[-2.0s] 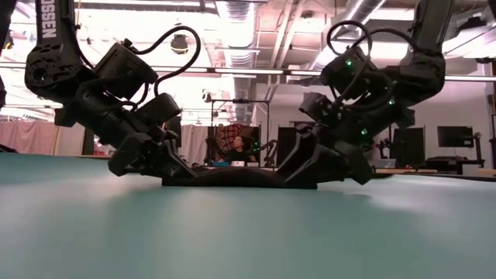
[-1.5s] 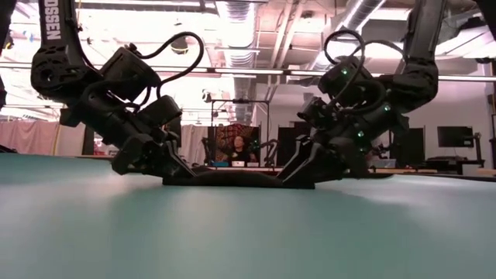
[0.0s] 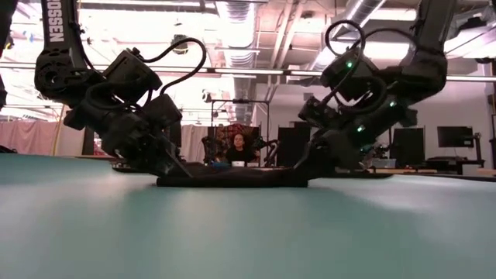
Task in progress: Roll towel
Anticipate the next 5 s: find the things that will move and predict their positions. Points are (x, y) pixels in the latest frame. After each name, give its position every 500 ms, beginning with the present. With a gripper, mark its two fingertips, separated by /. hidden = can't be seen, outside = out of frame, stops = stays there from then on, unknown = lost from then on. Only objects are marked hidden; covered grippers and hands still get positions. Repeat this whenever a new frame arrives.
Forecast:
dark brown towel: (233, 177) (248, 177) (260, 177) (264, 179) (268, 172) (273, 171) (279, 172) (284, 174) (281, 170) (278, 168) (269, 168)
robot's left gripper: (171, 206)/(171, 206) (181, 183)/(181, 183) (213, 152)/(213, 152) (217, 187)/(217, 187) (203, 195)/(203, 195) (197, 194)/(197, 194) (220, 146)/(220, 146) (239, 167)/(239, 167) (232, 200)/(232, 200) (225, 205)/(225, 205) (221, 204)/(221, 204)
robot's right gripper: (301, 219)/(301, 219) (324, 200)/(323, 200) (332, 206)/(331, 206) (338, 206)/(337, 206) (330, 170)/(330, 171) (337, 181)/(339, 183) (340, 176)/(342, 177) (342, 176)/(344, 178) (340, 165)/(341, 167) (341, 177)/(342, 178) (337, 179)/(339, 180)

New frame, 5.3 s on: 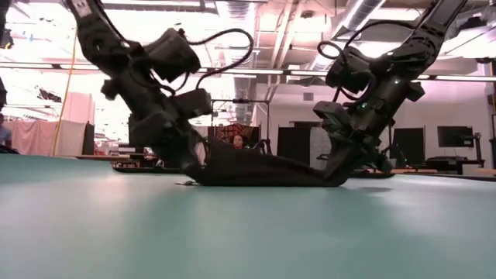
dark brown towel: (263, 167) (256, 168) (249, 168) (243, 168) (237, 168) (234, 168) (237, 170) (239, 173) stops
robot's left gripper: (205, 185)/(205, 185) (204, 104)/(204, 104) (214, 121)/(214, 121) (216, 114)/(216, 114) (198, 146)/(198, 146) (207, 130)/(207, 130) (202, 145)/(202, 145) (197, 177)/(197, 177) (194, 181)/(194, 181) stops
robot's right gripper: (332, 188)/(333, 189) (319, 182)/(320, 183) (298, 153)/(299, 154) (295, 180)/(297, 181) (288, 175)/(289, 175) (289, 175)/(290, 176) (289, 175)/(290, 176) (291, 177)/(292, 177) (284, 156)/(288, 159) (274, 130)/(280, 135) (273, 154)/(274, 155)

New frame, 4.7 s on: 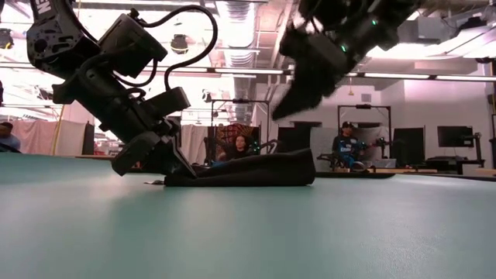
dark brown towel: (241, 170) (240, 173) (232, 175) (231, 175) (233, 176) (235, 177) stops
robot's left gripper: (193, 182)/(193, 182) (193, 183)/(193, 183) (202, 154)/(202, 154) (189, 135)/(189, 135) (187, 168)/(187, 168) (187, 174)/(187, 174) (196, 169)/(196, 169) (196, 167)/(196, 167) (200, 88)/(200, 88) (148, 40)/(148, 40) (130, 50)/(130, 50)
robot's right gripper: (269, 113)/(270, 117) (275, 163)/(275, 163) (281, 191)/(282, 190) (278, 192)/(279, 191) (275, 189)/(277, 189) (255, 131)/(256, 132) (260, 165)/(262, 165) (263, 185)/(265, 186) (261, 89)/(262, 91) (350, 7)/(349, 10) (399, 15)/(397, 19)

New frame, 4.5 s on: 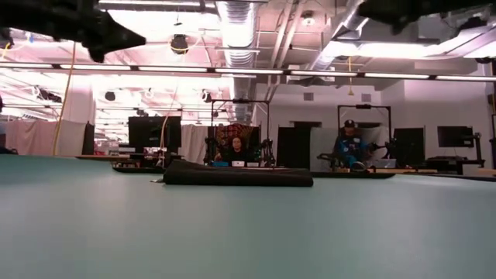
robot's left gripper: (148, 40)/(148, 40) (130, 50)/(130, 50) (138, 78)/(138, 78) (138, 84)/(138, 84) (137, 92)/(137, 92) stops
robot's right gripper: (350, 7)/(349, 10) (399, 15)/(397, 19) (382, 60)/(381, 63) (381, 68)/(381, 71) stops

